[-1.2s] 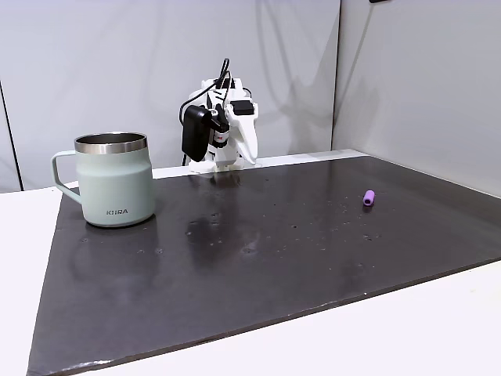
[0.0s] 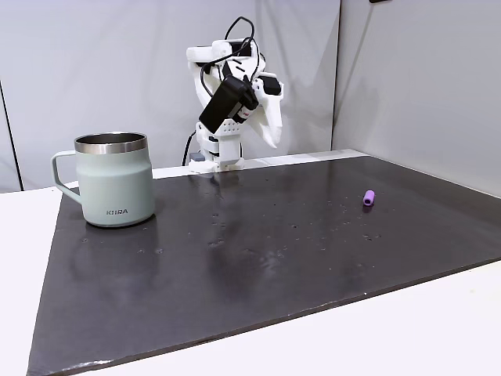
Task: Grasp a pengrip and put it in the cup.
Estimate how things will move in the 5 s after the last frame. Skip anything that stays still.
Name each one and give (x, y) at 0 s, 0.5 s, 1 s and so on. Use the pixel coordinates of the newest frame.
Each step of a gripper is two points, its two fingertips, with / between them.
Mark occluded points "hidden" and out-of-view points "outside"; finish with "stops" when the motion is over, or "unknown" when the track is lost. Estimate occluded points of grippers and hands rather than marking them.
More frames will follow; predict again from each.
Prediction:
purple pen grip: (369, 198) (369, 198) (369, 198) (369, 198) (369, 198) (363, 188) (354, 172) (295, 121) (196, 71) (133, 71) (104, 94)
white robot gripper: (273, 146)/(276, 146) (309, 146)/(325, 144) (345, 146)/(373, 141) (351, 168)/(380, 166) (357, 191)/(387, 191) (355, 190)/(380, 191) (349, 173)/(364, 174) (292, 121)/(301, 122) (195, 71)/(201, 73) (134, 71)/(137, 73) (106, 93)/(107, 96)

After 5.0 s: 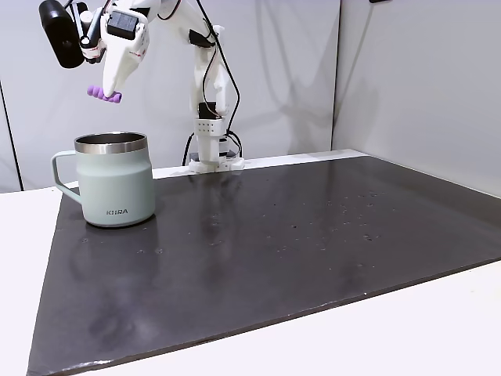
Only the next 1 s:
white robot gripper: (106, 93)/(107, 96) (102, 91)/(107, 105) (99, 90)/(106, 110)

